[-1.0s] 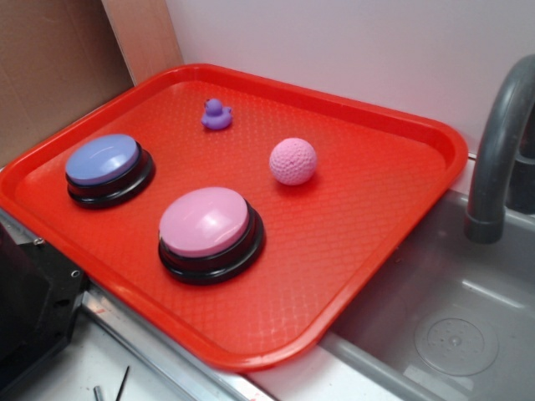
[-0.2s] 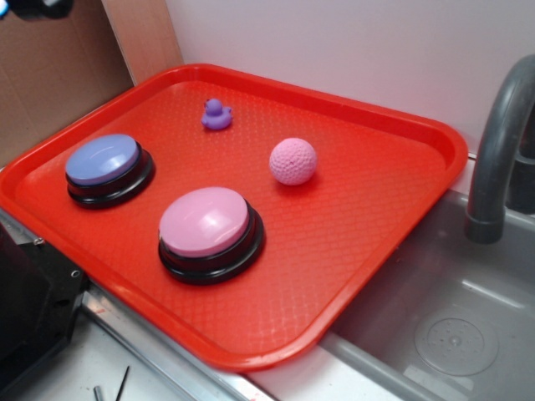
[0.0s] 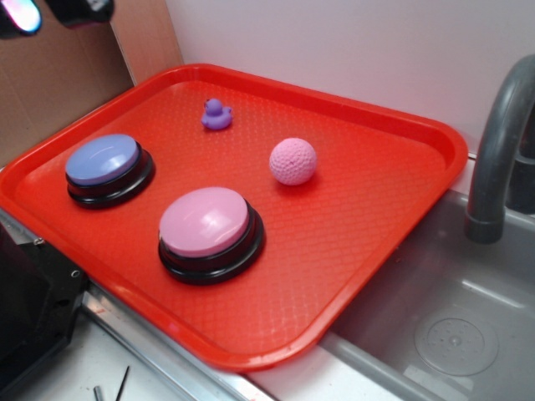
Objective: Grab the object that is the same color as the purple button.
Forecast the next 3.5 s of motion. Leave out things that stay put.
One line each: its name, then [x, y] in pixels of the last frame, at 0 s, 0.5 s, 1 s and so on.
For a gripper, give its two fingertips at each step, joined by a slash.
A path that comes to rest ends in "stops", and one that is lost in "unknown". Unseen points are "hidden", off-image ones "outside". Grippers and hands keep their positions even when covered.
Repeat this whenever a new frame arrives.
purple rubber duck: [217, 115] [217, 115] [217, 115] [218, 115] [223, 113] [218, 115] [211, 60] hidden
robot's right gripper: [34, 31]/[93, 21] [137, 74]/[200, 50] [189, 106]/[244, 85] [189, 115]/[240, 95] [205, 123]/[249, 108] [204, 125]/[240, 115] [200, 71]/[240, 64] [178, 0]/outside

